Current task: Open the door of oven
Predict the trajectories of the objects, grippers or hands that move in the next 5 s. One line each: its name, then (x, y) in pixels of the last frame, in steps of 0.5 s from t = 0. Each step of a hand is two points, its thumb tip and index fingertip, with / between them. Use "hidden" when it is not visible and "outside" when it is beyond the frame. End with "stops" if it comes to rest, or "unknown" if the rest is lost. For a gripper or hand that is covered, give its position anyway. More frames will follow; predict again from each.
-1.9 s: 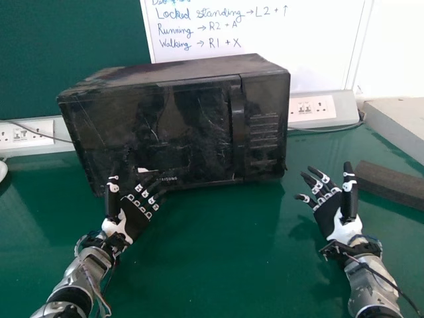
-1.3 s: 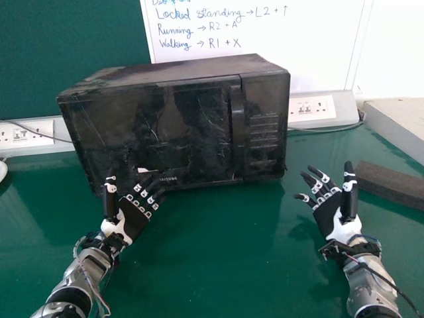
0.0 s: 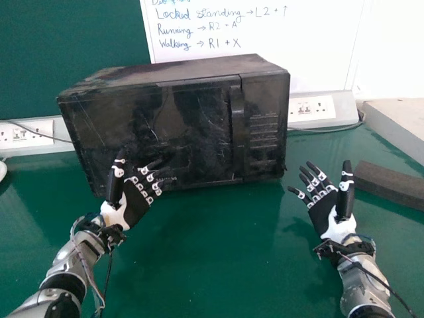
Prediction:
left robot hand: (123, 150)/(162, 160) (130, 130)/(167, 144) (136, 117)/(173, 132) (142, 107)/(179, 123) (148, 102)/(183, 122) (154, 98)/(186, 120) (170, 93)/(201, 116) (192, 81)/(221, 107) (208, 75)/(232, 103) (219, 74)/(239, 103) (226, 79)/(245, 106)
right robot hand: (346, 160)/(307, 162) (348, 160)/(306, 160) (348, 159)/(308, 160) (344, 159)/(306, 160) (343, 159)/(306, 160) (343, 158)/(307, 160) (341, 158)/(305, 160) (337, 158)/(303, 162) (335, 157)/(302, 161) stops

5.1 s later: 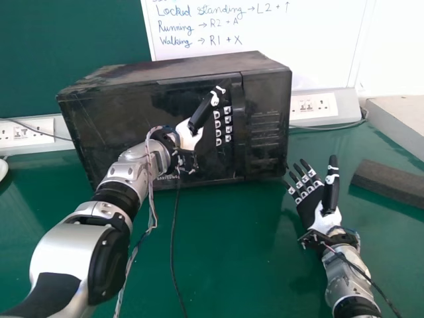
black microwave oven door: (160, 134) (161, 134) (163, 134) (165, 135) (165, 135) (166, 135) (166, 135) (166, 136) (166, 138) (166, 139) (165, 141)
left robot hand: (228, 80)/(246, 107) (232, 80)/(248, 109) (236, 80)/(251, 110) (238, 80)/(253, 111) (237, 79)/(253, 111) (235, 79)/(253, 111) (234, 79)/(253, 112) (231, 80)/(253, 114) (227, 82)/(251, 115) (221, 85)/(251, 117) (212, 87)/(249, 119)
right robot hand: (333, 155)/(301, 159) (330, 155)/(299, 159) (327, 155)/(297, 160) (325, 155)/(295, 159) (325, 153)/(295, 158) (324, 152)/(294, 158) (323, 152)/(294, 157) (322, 152)/(294, 157) (324, 152)/(294, 156) (327, 151)/(297, 156) (334, 152)/(303, 156)

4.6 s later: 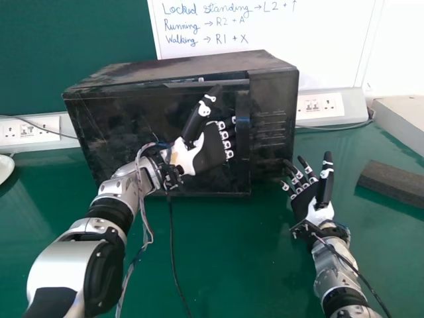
black microwave oven door: (166, 140) (165, 142) (164, 144) (162, 150) (159, 156) (154, 163) (148, 171) (142, 174) (132, 185) (112, 199) (80, 213)
left robot hand: (219, 85)/(250, 118) (210, 88)/(249, 120) (199, 91)/(248, 122) (186, 98)/(246, 128) (168, 106)/(240, 137) (143, 116)/(225, 150) (126, 118)/(205, 162) (93, 141)/(194, 169) (59, 167)/(156, 181) (21, 201)/(112, 214) (0, 221)/(65, 235)
right robot hand: (328, 151)/(298, 156) (336, 152)/(304, 156) (342, 152)/(309, 155) (344, 151)/(309, 153) (345, 151)/(309, 152) (347, 150)/(309, 152) (351, 149)/(309, 154) (335, 156)/(308, 156) (349, 151)/(309, 157) (354, 149)/(313, 156) (355, 152)/(316, 156)

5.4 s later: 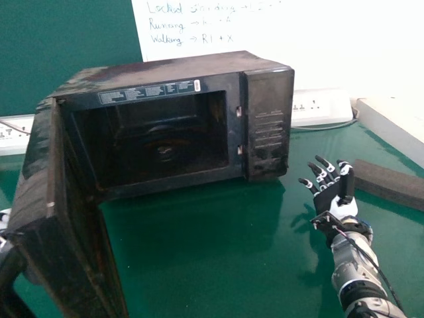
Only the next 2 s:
black microwave oven door: (62, 219) (58, 221) (58, 221) (56, 224) (55, 227)

